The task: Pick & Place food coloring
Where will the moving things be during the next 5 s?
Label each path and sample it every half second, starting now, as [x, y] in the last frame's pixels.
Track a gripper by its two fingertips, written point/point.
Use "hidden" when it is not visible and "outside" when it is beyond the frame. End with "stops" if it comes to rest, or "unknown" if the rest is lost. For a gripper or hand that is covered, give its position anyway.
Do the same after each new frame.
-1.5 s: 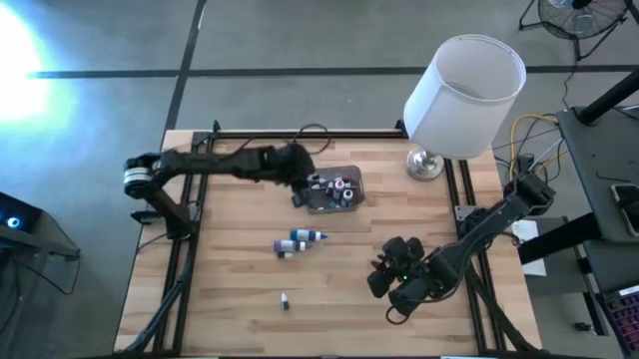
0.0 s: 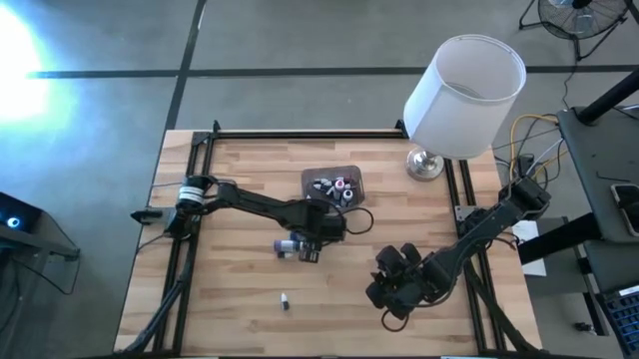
large blue food coloring bottle: [307, 235] [307, 235] [308, 235] [332, 239] [340, 243] [344, 247] [345, 247] [345, 245] stops
robot's left gripper: [320, 228]/[318, 239] [320, 230]/[318, 241] [319, 233]/[319, 239] [345, 231]/[345, 239] [351, 229]/[354, 236] [353, 242]/[355, 250] [355, 241]/[357, 248] [355, 237]/[357, 245] [353, 240]/[355, 248] [347, 232]/[352, 244] [333, 243]/[339, 256]
robot's right gripper: [372, 273]/[377, 268] [374, 269]/[380, 264] [374, 268]/[380, 263] [373, 270]/[378, 265] [379, 270]/[384, 265] [366, 248]/[372, 245] [353, 244]/[367, 240] stops

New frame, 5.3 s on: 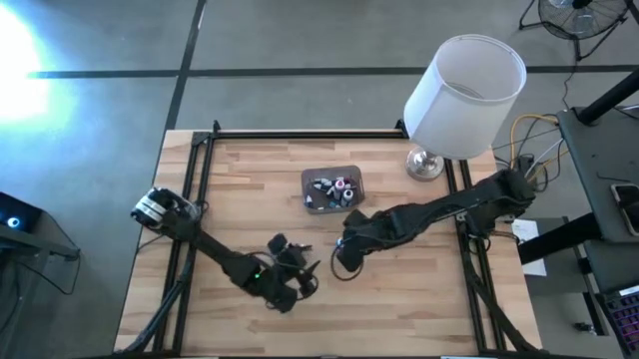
large blue food coloring bottle: [340, 245] hidden hidden hidden hidden hidden hidden hidden hidden [310, 184] [310, 184]
robot's left gripper: [313, 247]/[320, 259] [306, 258]/[314, 265] [297, 249]/[304, 257] [295, 246]/[302, 254] [295, 246]/[302, 255] [295, 246]/[301, 255] [290, 254]/[296, 264] [282, 263]/[287, 273] [281, 264]/[285, 275] [281, 269]/[285, 280] [271, 279]/[274, 291]
robot's right gripper: [345, 251]/[358, 238] [341, 250]/[353, 236] [337, 251]/[348, 239] [339, 246]/[348, 237] [341, 247]/[347, 240] [337, 234]/[341, 228] [324, 191]/[327, 185] [316, 191]/[319, 185] [307, 188]/[312, 178] [314, 205]/[316, 189] [305, 268]/[302, 252]

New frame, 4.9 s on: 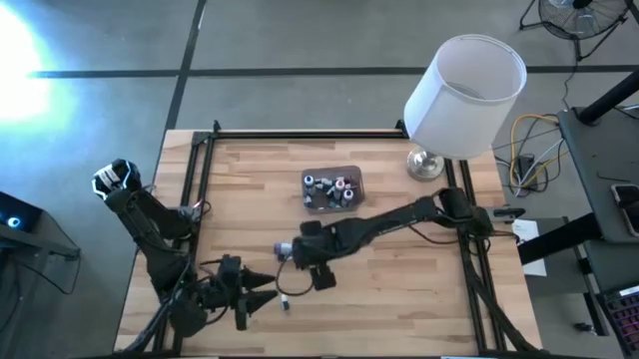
large purple food coloring bottle: [291, 248] [291, 248] [291, 248] [291, 248] [291, 248] [291, 248] [293, 248] [316, 232] hidden [403, 255] [423, 265]
robot's left gripper: [276, 279]/[279, 291] [264, 280]/[266, 291] [263, 276]/[266, 287] [263, 271]/[266, 282] [263, 270]/[266, 280] [264, 269]/[267, 279] [264, 269]/[267, 279] [263, 268]/[267, 278] [264, 263]/[268, 274] stops
robot's right gripper: [307, 267]/[304, 252] [303, 259]/[303, 242] [302, 255]/[303, 238] [303, 255]/[303, 239] [303, 255]/[304, 241] [302, 254]/[303, 242] [305, 251]/[306, 245] [322, 232]/[322, 226] [384, 241]/[385, 234] [406, 265]/[409, 259] [436, 281]/[441, 275]

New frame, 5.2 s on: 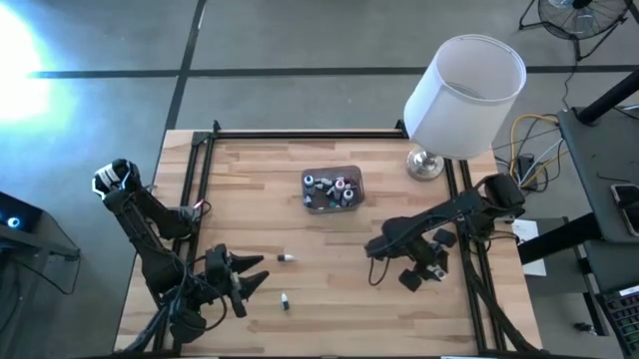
robot's left gripper: [264, 258]/[269, 270] [264, 260]/[270, 272] [264, 259]/[270, 271] [264, 254]/[270, 265] [265, 251]/[271, 262] [267, 248]/[273, 258] stops
robot's right gripper: [441, 281]/[446, 275] [434, 286]/[440, 278] [426, 281]/[433, 269] [424, 277]/[430, 255] [436, 284]/[434, 261] [428, 286]/[429, 265] [427, 287]/[428, 270] [427, 285]/[428, 272] stops

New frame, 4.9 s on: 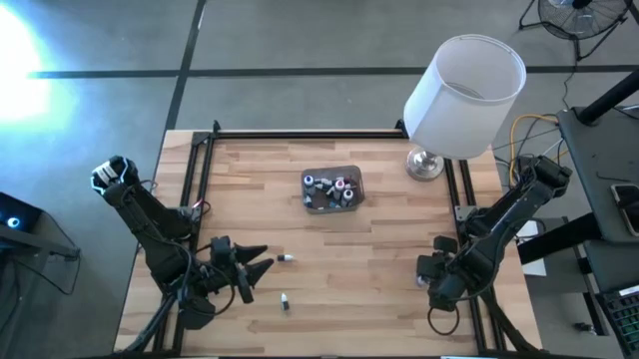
large purple food coloring bottle: [424, 278] hidden hidden hidden hidden hidden [316, 194] stops
robot's left gripper: [268, 248]/[274, 258] [268, 247]/[275, 257] [270, 247]/[276, 257] [267, 249]/[274, 258] [260, 251]/[267, 259] [259, 252]/[266, 260] [259, 253]/[266, 262] [267, 247]/[274, 258] [282, 253]/[282, 267] [287, 250]/[288, 263] [288, 254]/[289, 265]
robot's right gripper: [430, 282]/[430, 272] [421, 275]/[422, 269] [362, 213]/[363, 207] [323, 189]/[324, 183] [318, 197]/[319, 191] [315, 199]/[316, 191] [322, 199]/[324, 184] [340, 235]/[336, 215] [371, 250]/[374, 230] [382, 248]/[388, 231] [383, 248]/[390, 233]

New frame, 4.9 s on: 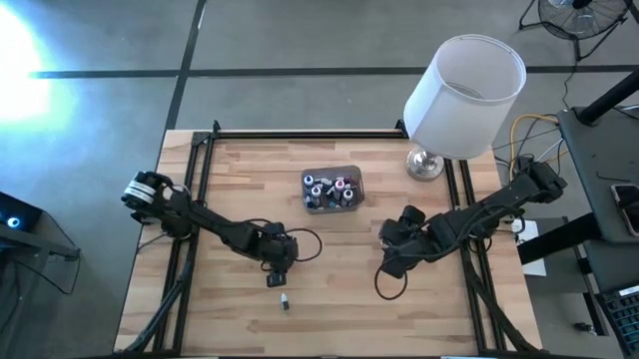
small white-capped dropper bottle: [285, 301] [285, 301] [285, 301] [285, 301] [285, 301] [285, 301] hidden hidden hidden [321, 186] [324, 186]
robot's left gripper: [288, 253]/[289, 265] [291, 253]/[291, 257] [307, 239]/[307, 241] [337, 171]/[338, 172] [321, 171]/[323, 182] [281, 289]/[273, 301] [291, 297]/[283, 306] [290, 294]/[286, 299] [306, 266]/[306, 267] [324, 168]/[324, 168] [319, 141]/[324, 153]
robot's right gripper: [383, 248]/[390, 232] [383, 247]/[390, 232] [384, 233]/[393, 220] [384, 226]/[394, 214] [384, 228]/[393, 216] [385, 230]/[393, 218] [387, 238]/[394, 225] stops

